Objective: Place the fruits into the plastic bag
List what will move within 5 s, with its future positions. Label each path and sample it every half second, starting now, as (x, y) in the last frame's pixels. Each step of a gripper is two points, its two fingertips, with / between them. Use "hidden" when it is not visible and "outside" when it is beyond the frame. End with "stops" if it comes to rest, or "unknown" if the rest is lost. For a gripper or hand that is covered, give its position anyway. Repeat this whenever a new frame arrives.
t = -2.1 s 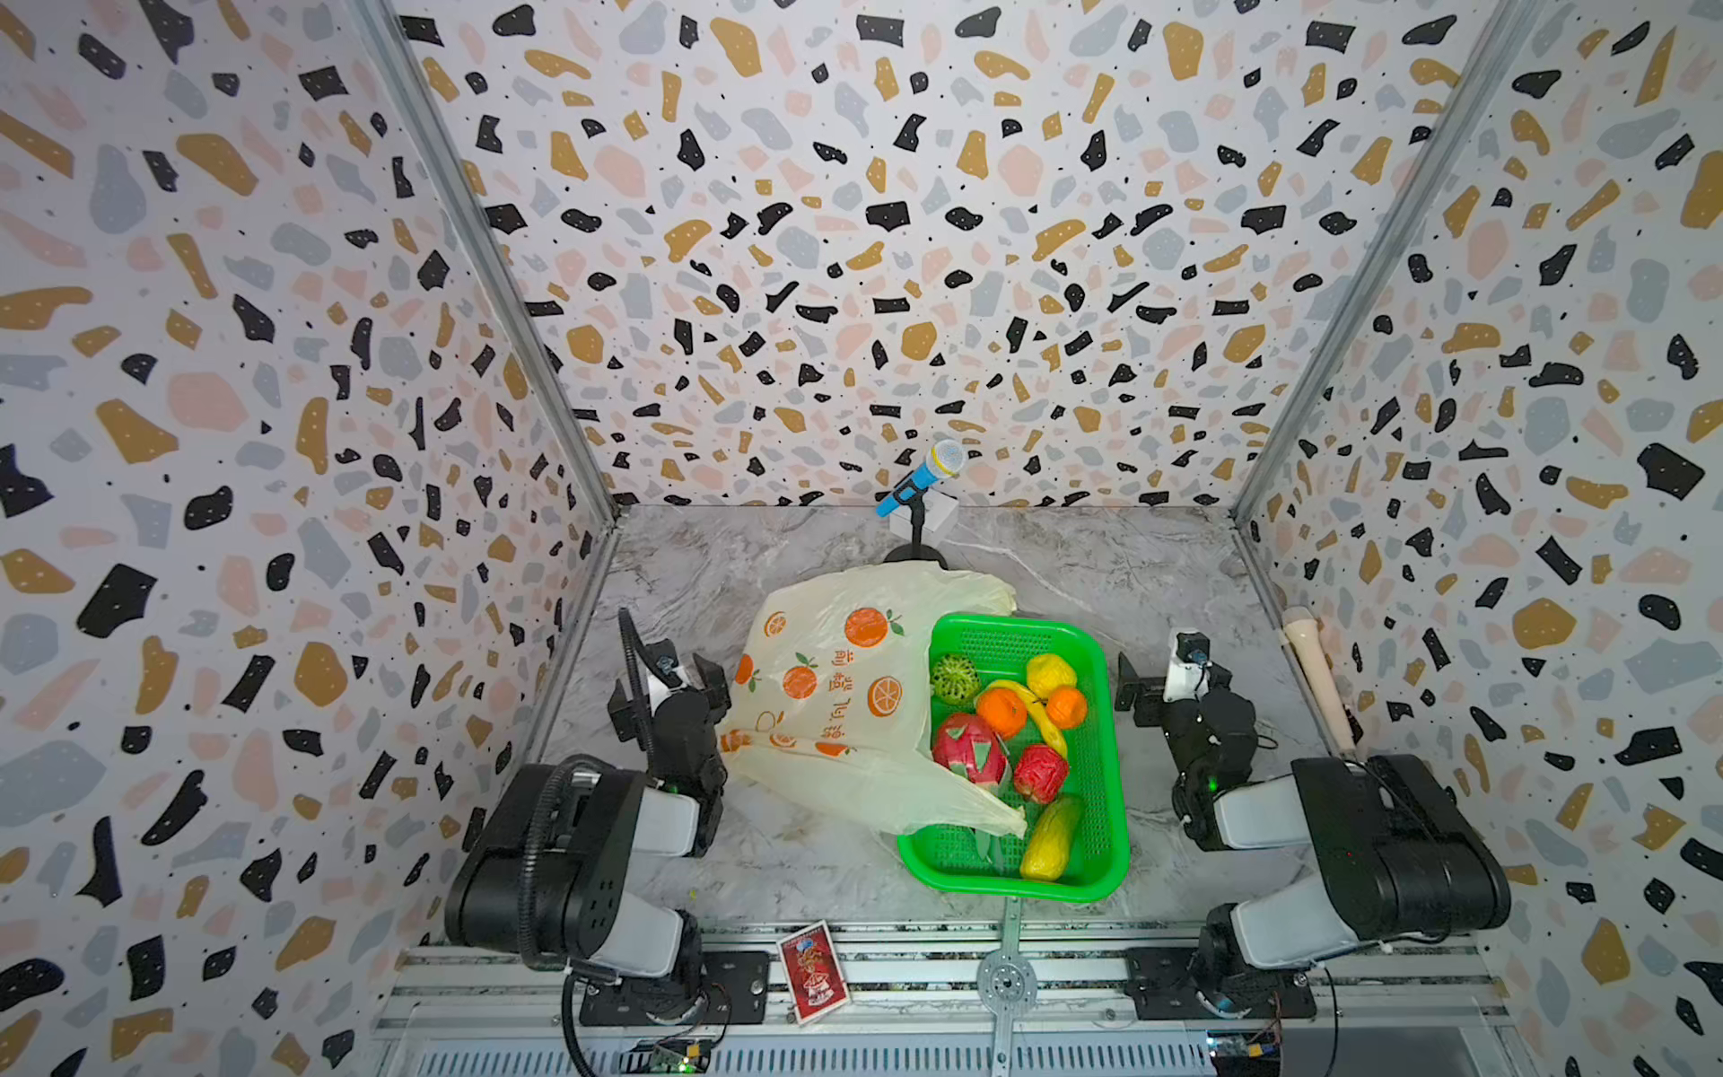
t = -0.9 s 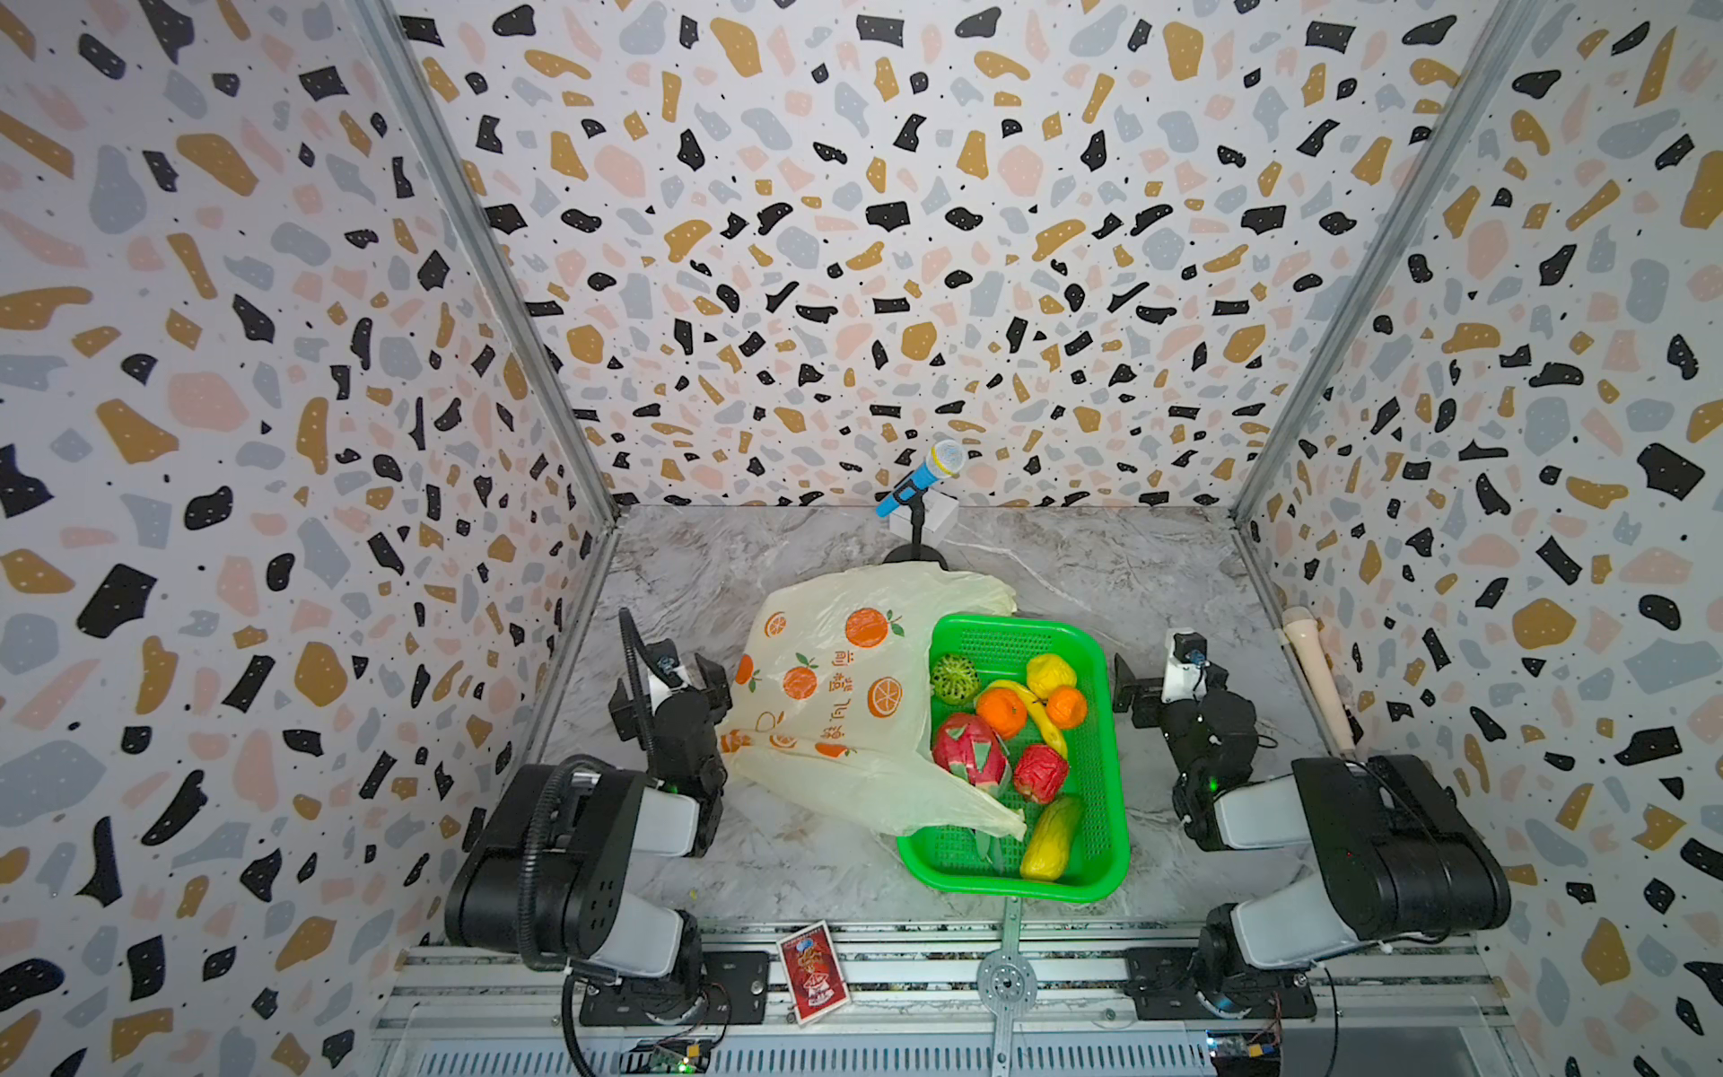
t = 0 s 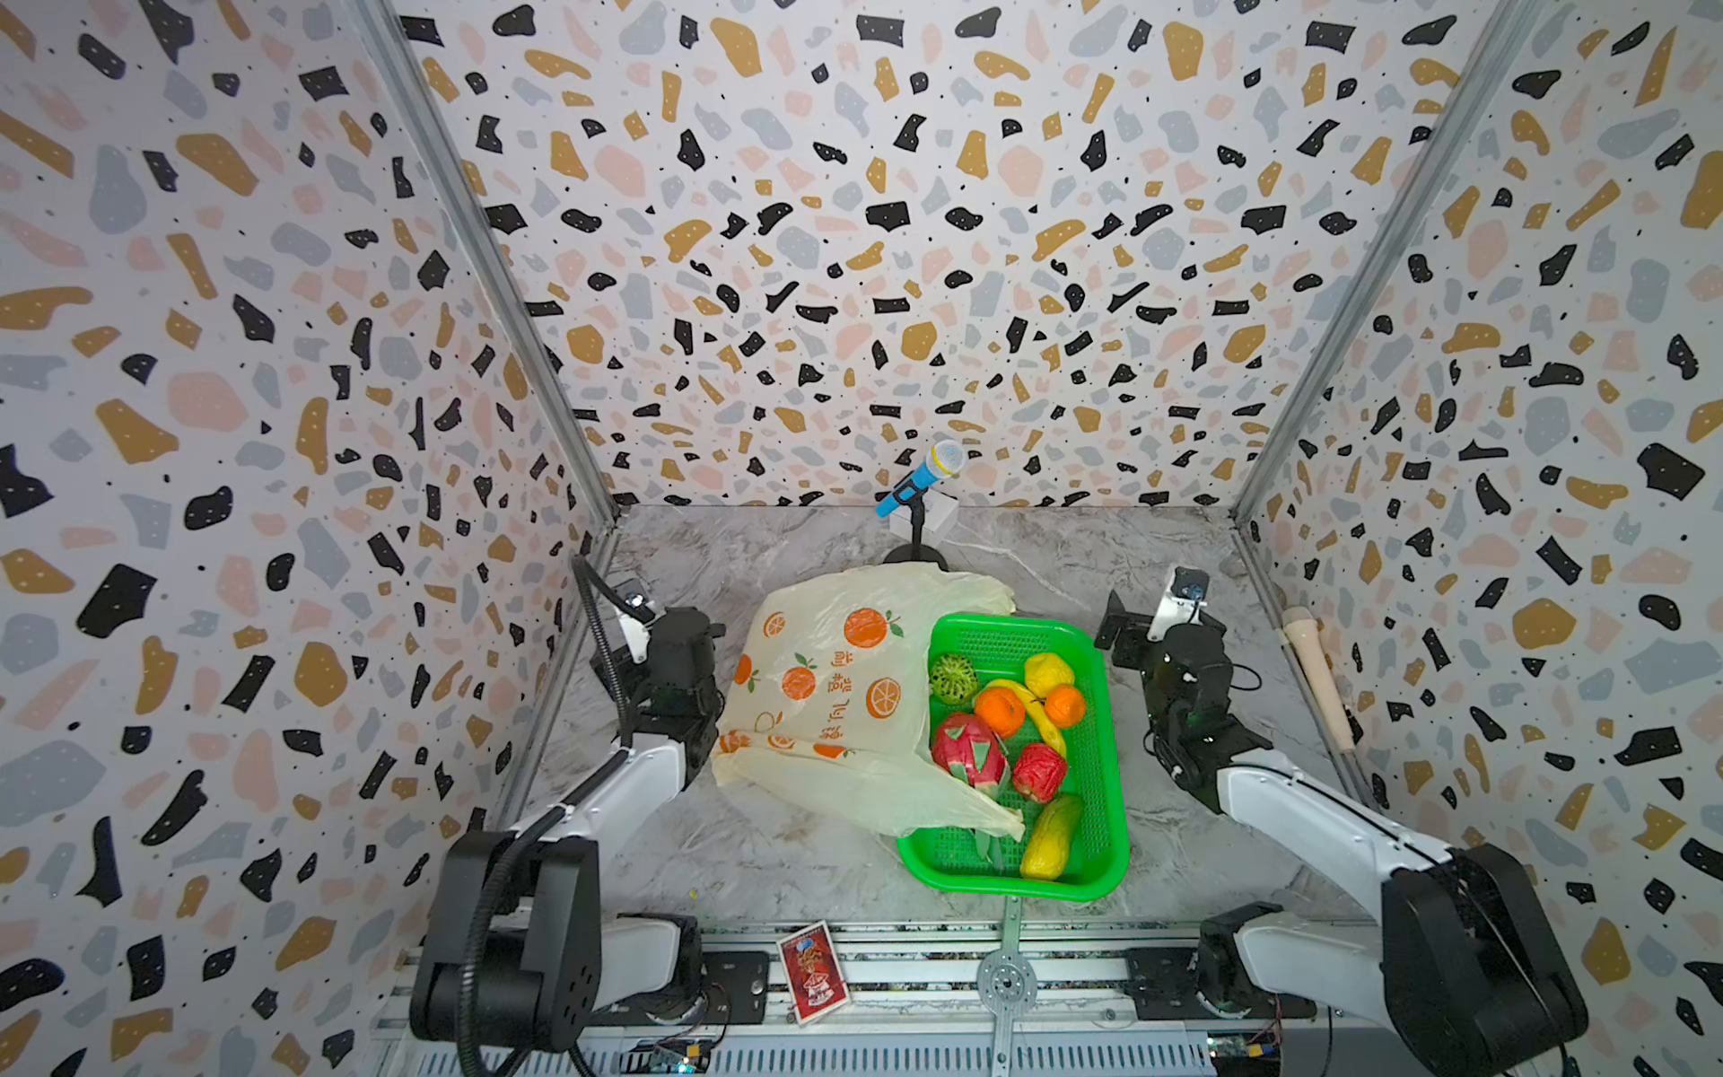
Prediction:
plastic bag with orange print: (845, 695) (845, 695) (845, 703) (850, 694) (857, 683) (873, 668) (877, 666) stops
orange: (999, 711) (999, 711) (999, 711) (999, 711) (999, 711) (999, 711) (999, 711) (1001, 708) (1007, 701) hidden (991, 673)
yellow banana: (1037, 714) (1037, 714) (1037, 714) (1037, 714) (1037, 714) (1037, 714) (1037, 714) (1036, 712) (1034, 708) (1024, 692) (1019, 683)
robot's left gripper: (604, 641)/(665, 608) (864, 663)/(925, 686) (878, 706)/(932, 740) (905, 719)/(906, 719) (910, 699)/(910, 699) (899, 680)/(899, 680) (886, 673)/(886, 673) (876, 663)/(876, 663) stops
robot's right gripper: (1114, 595)/(1187, 607) (1107, 652)/(1178, 666) (1120, 655)/(1188, 674) (1120, 656)/(1187, 674) (1110, 657)/(1176, 673) (1047, 676)/(1109, 674) (1036, 678)/(1098, 676) (982, 708)/(1040, 688) (952, 773)/(1006, 737) (939, 758)/(995, 724) (929, 747)/(983, 715)

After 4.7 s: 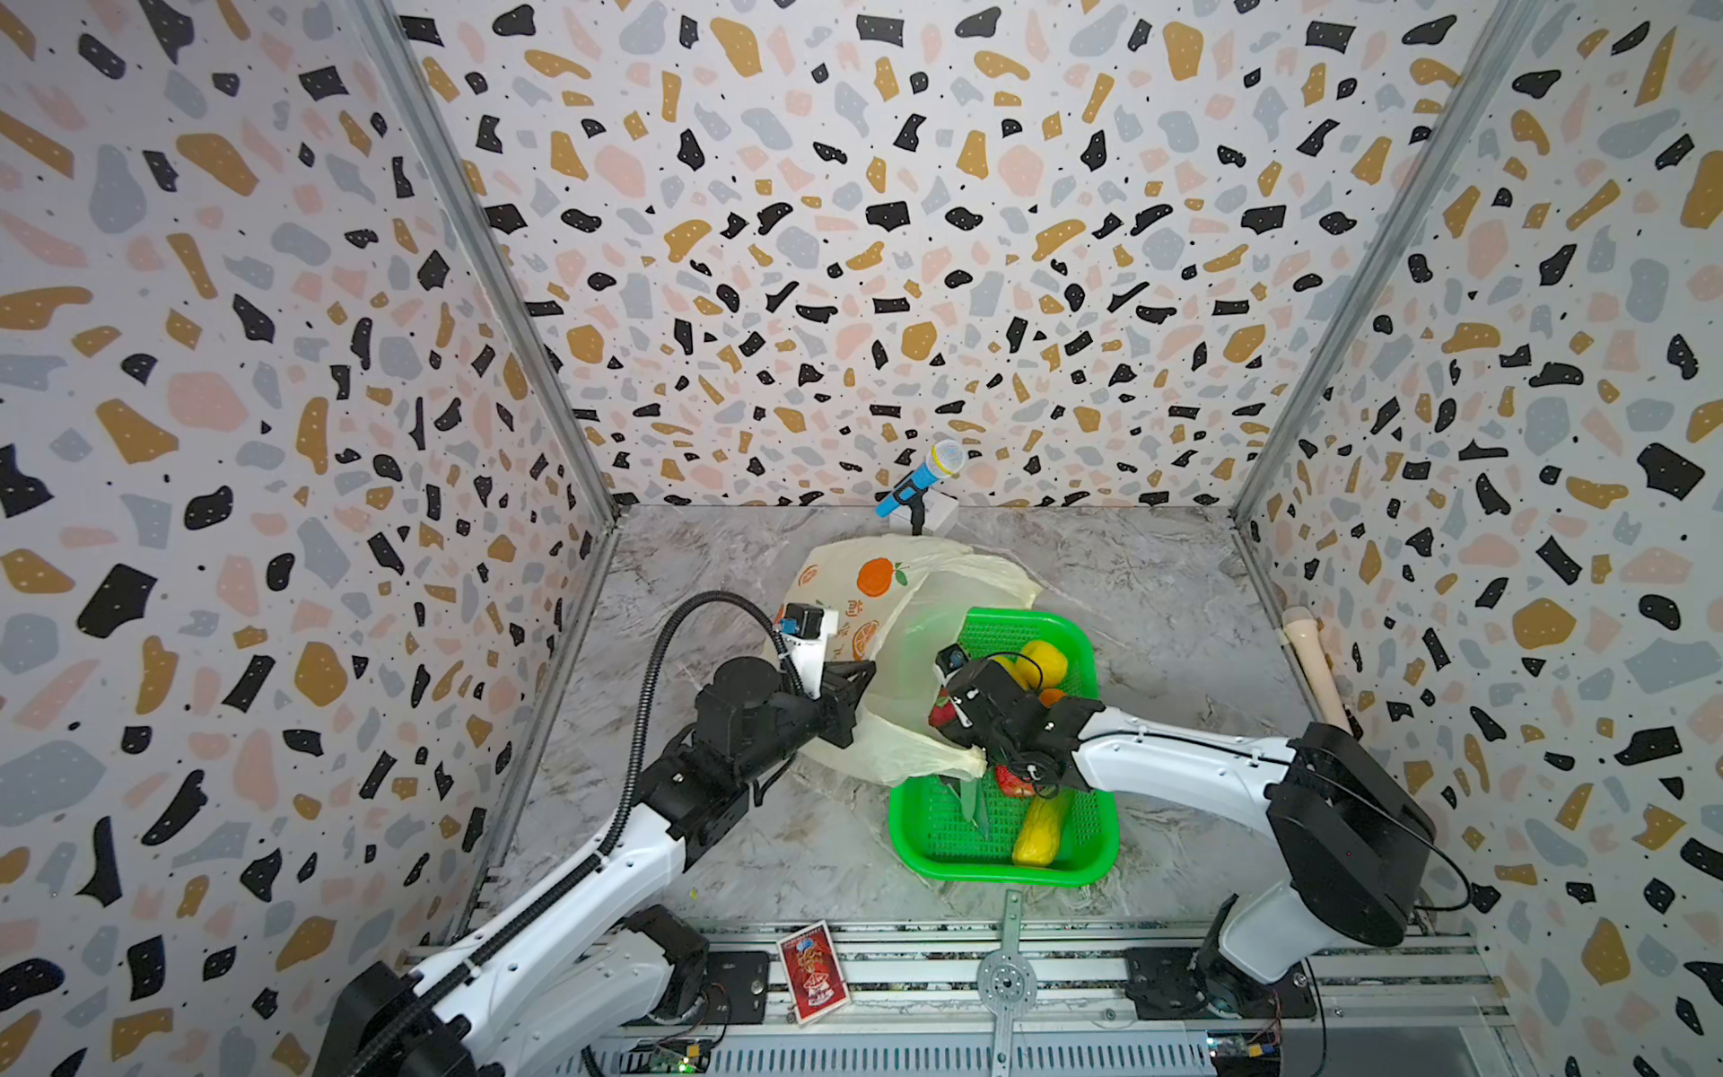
green plastic basket: (1002, 746) (1002, 746) (1002, 746) (1002, 746) (1000, 744) (982, 730) (971, 723) (964, 709) (964, 695) (979, 688) (984, 687)
pink dragon fruit: (961, 732) (961, 730) (963, 733) (961, 735) (959, 731) (946, 719) (942, 712) (942, 702) (947, 692) (963, 686) (969, 685)
red apple: (1018, 773) (1018, 770) (1021, 768) (1023, 767) (1021, 765) (1003, 754) (992, 743) hidden hidden hidden hidden
small orange: (1053, 700) (1055, 700) hidden hidden hidden hidden hidden hidden (1015, 648) (1028, 646) hidden
yellow-green mango: (1039, 827) (1037, 824) (1042, 822) (1044, 821) (1043, 819) (1025, 803) (1016, 793) (1009, 779) (1011, 766) (1030, 759) (1037, 753)
yellow lemon: (1042, 662) (1039, 662) (1037, 662) (1037, 662) (1026, 654) (1015, 648) (1008, 644) (1000, 628) (994, 613) stops
bumpy green fruit: (948, 668) (948, 668) (948, 668) (948, 668) (946, 666) hidden hidden hidden (940, 627) stops
robot's right gripper: (930, 748)/(988, 715) (933, 756)/(985, 722) (989, 698)/(1005, 690) (945, 759)/(992, 725) (935, 753)/(990, 720) (915, 743)/(970, 712) (910, 733)/(966, 703) (916, 724)/(953, 704) (944, 739)/(946, 737) (957, 721)/(978, 710) (962, 710)/(1019, 687)

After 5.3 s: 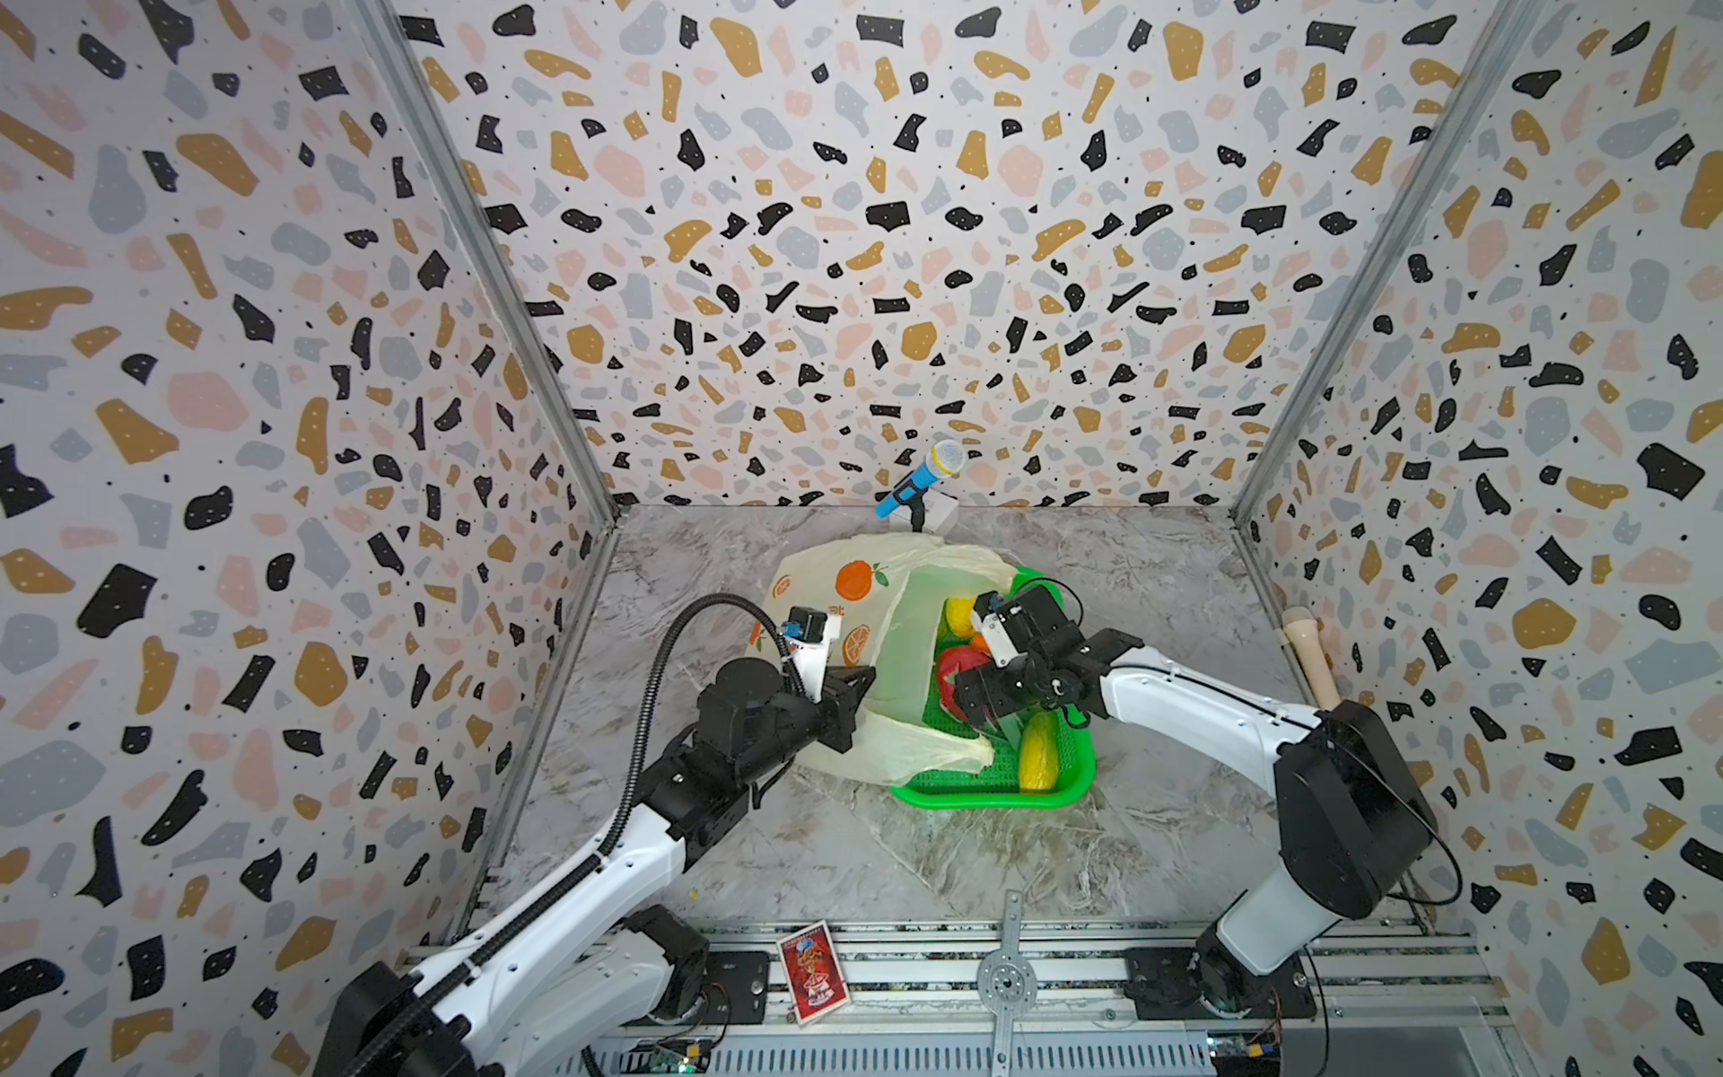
pink dragon fruit: (969, 687) (971, 689) (968, 694) (967, 696) (976, 679) (967, 669) (956, 657) (925, 634) (907, 625) (894, 621) (886, 616)
robot's right gripper: (956, 698)/(1013, 677) (943, 680)/(1000, 658) (934, 688)/(990, 662) (930, 709)/(981, 684) (955, 668)/(1005, 651) (943, 660)/(988, 646) (936, 644)/(978, 634) (905, 620)/(944, 614) (891, 597)/(928, 597) (883, 600)/(914, 610) (881, 593)/(907, 607)

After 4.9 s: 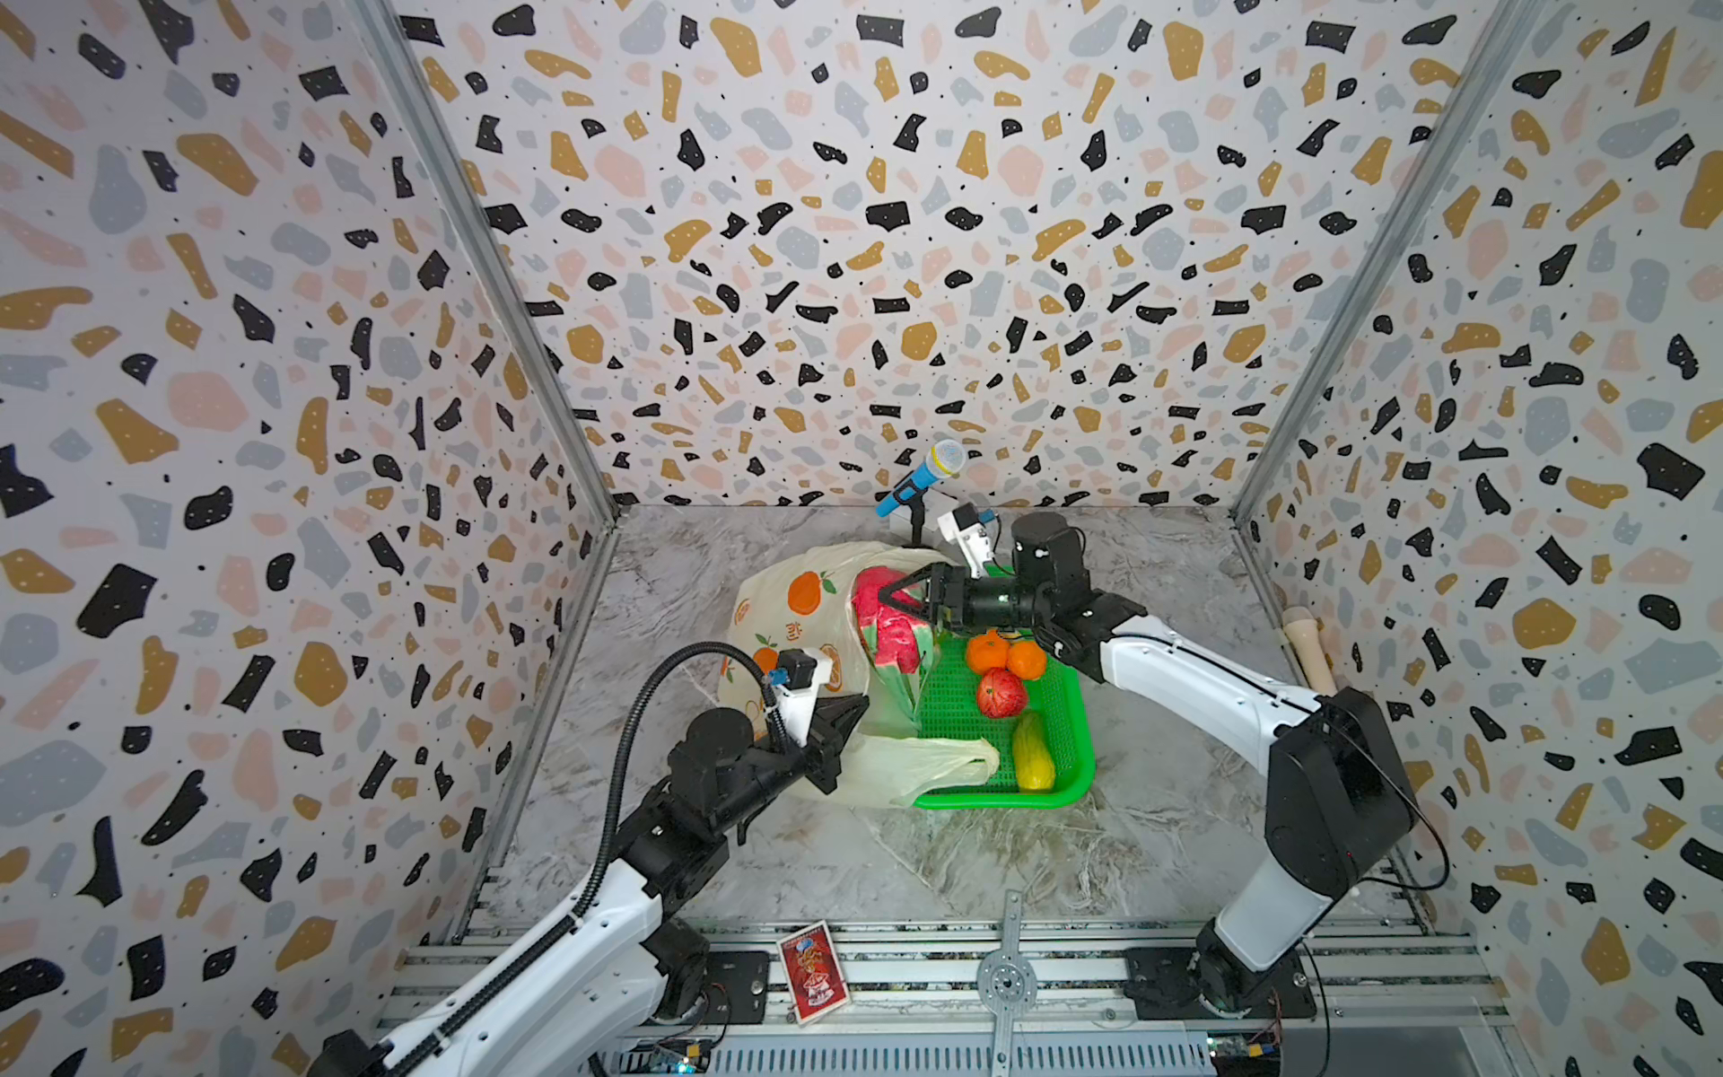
pink dragon fruit: (886, 617) (886, 611) (896, 633) (896, 665) (890, 642) (879, 643) (861, 679) (846, 692) stops
robot's left gripper: (869, 700)/(869, 700) (874, 702)/(874, 702) (878, 691)/(878, 691) (879, 671)/(879, 671) (873, 680)/(873, 680) (874, 695)/(874, 695) (867, 683)/(867, 683) (849, 677)/(849, 677) (833, 676)/(833, 676) (813, 685)/(813, 685) (802, 674)/(802, 674)
robot's right gripper: (880, 593)/(908, 606) (882, 584)/(906, 601) (885, 603)/(908, 624) (871, 641)/(899, 653) (855, 621)/(883, 625) (851, 602)/(875, 611) (832, 669)/(862, 678) (821, 675)/(857, 680) (834, 657)/(881, 658) (856, 636)/(909, 627) (900, 684)/(941, 660)

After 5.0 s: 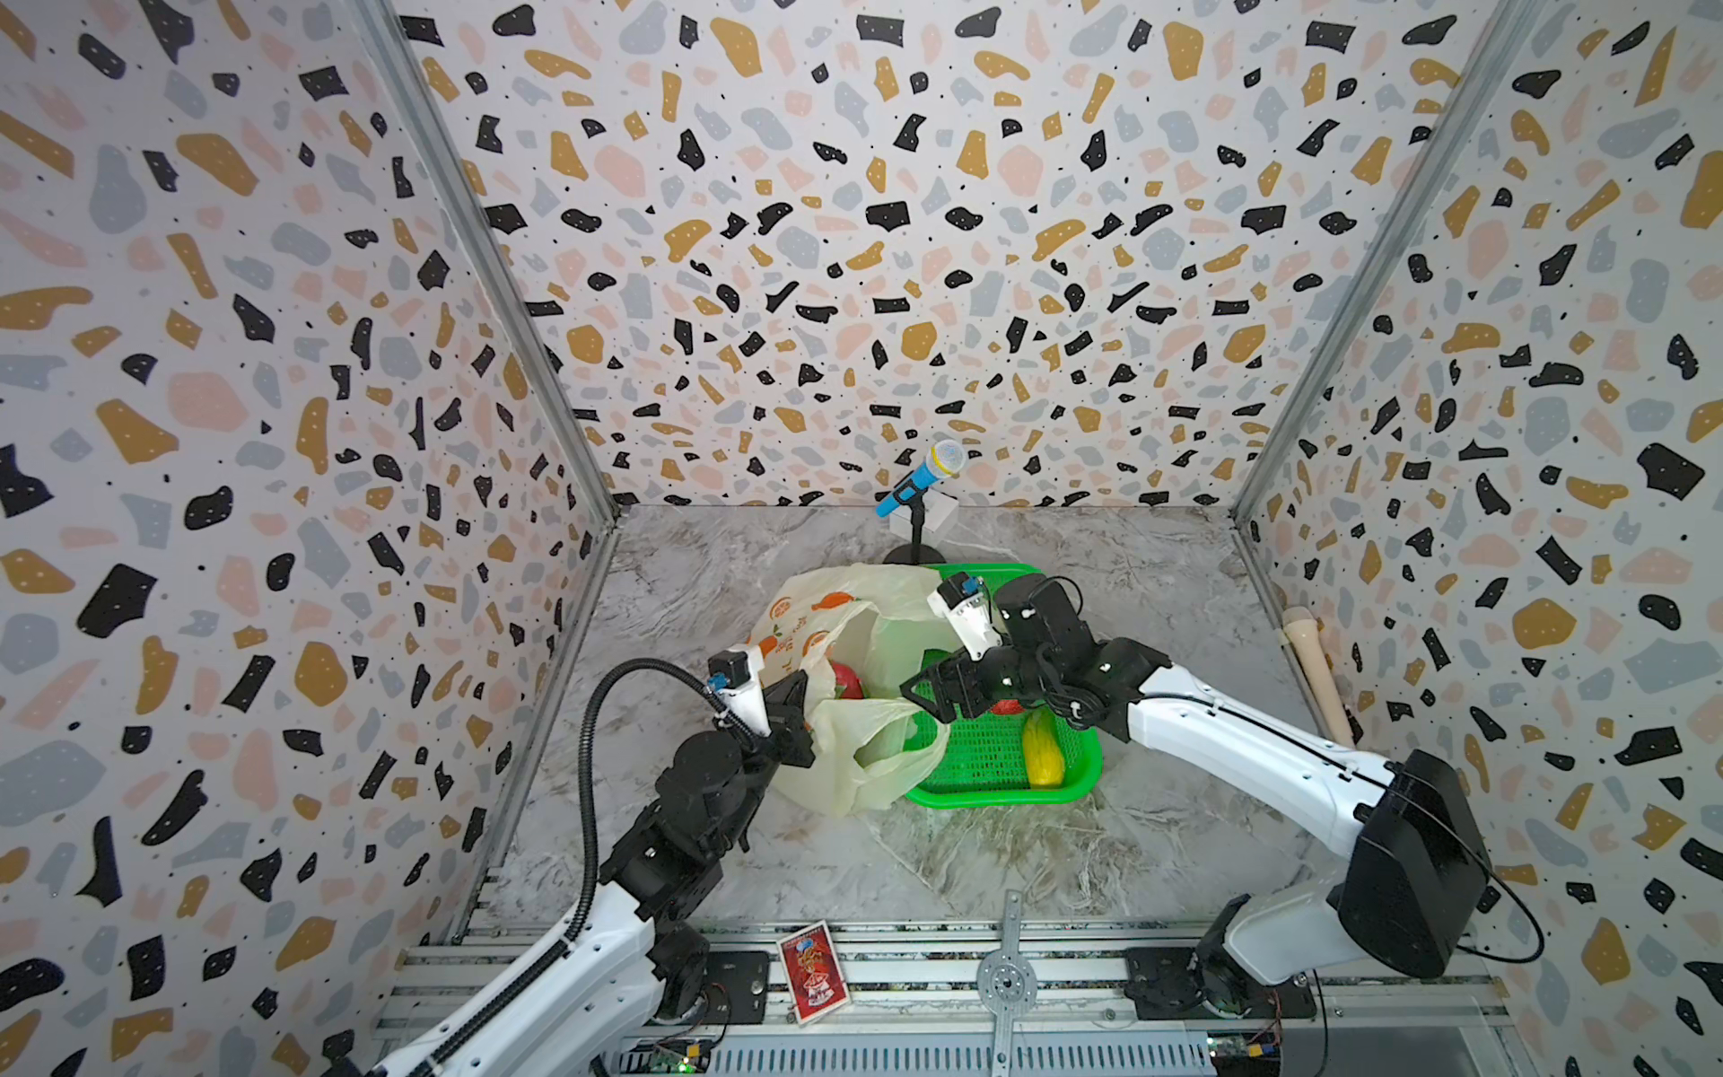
bumpy green fruit: hidden hidden (921, 684) (915, 681) (917, 669) (911, 621) (934, 614) hidden hidden hidden hidden
robot's left gripper: (803, 672)/(803, 672) (809, 669)/(809, 669) (810, 668)/(810, 668) (811, 666)/(811, 666) (809, 666)/(809, 666) (777, 628)/(777, 628) stops
robot's right gripper: (903, 688)/(942, 665) (923, 675)/(952, 669) (902, 698)/(930, 696) (881, 704)/(891, 703) (885, 692)/(886, 692) (876, 636)/(877, 635) (907, 629)/(908, 629) (949, 655)/(987, 656) (989, 653)/(1039, 657) (983, 686)/(1034, 689) (985, 697)/(1032, 698)

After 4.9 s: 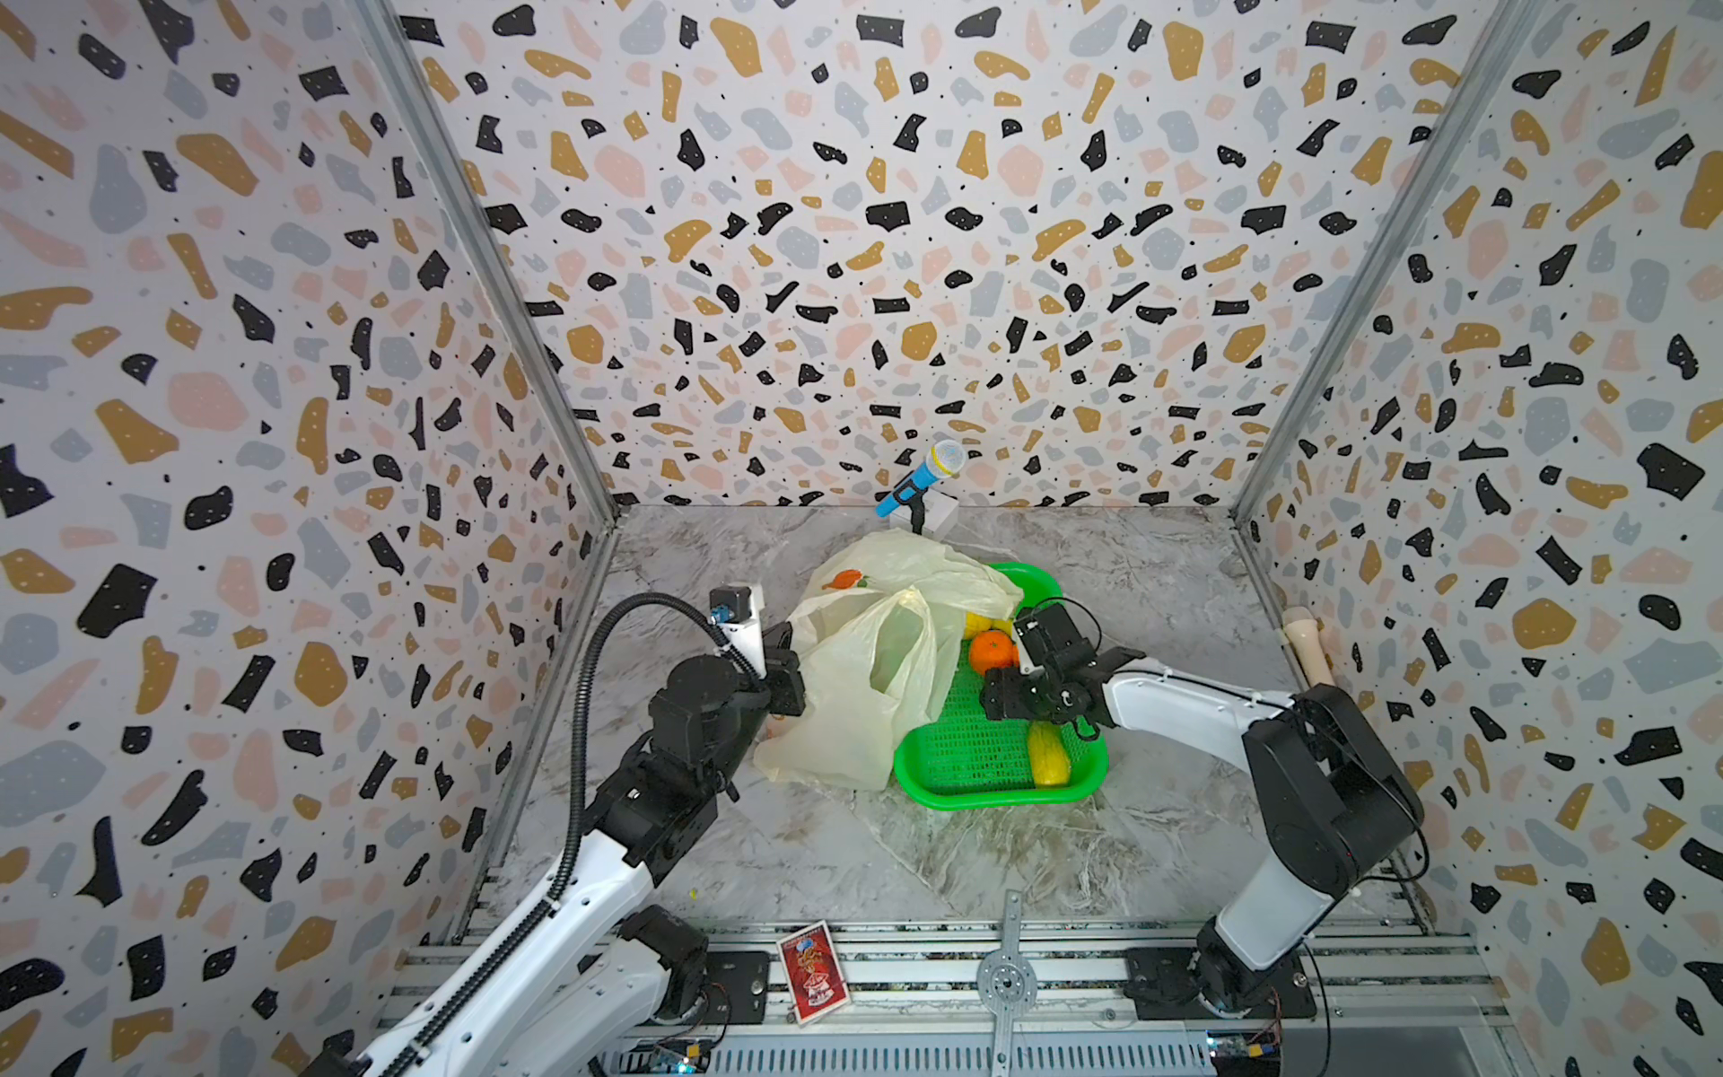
red apple: (1004, 695) (1010, 684) (981, 647) (917, 642) (868, 659) (851, 657) hidden (837, 652) stops
robot's right gripper: (983, 698)/(1033, 699) (988, 686)/(1026, 686) (966, 653)/(997, 645) (911, 649)/(939, 635) (857, 699)/(883, 678) (835, 671)/(866, 653) (828, 669)/(877, 643) (871, 663)/(920, 631) (1013, 646)/(1067, 652) (980, 678)/(1028, 683) (977, 691)/(1004, 693)

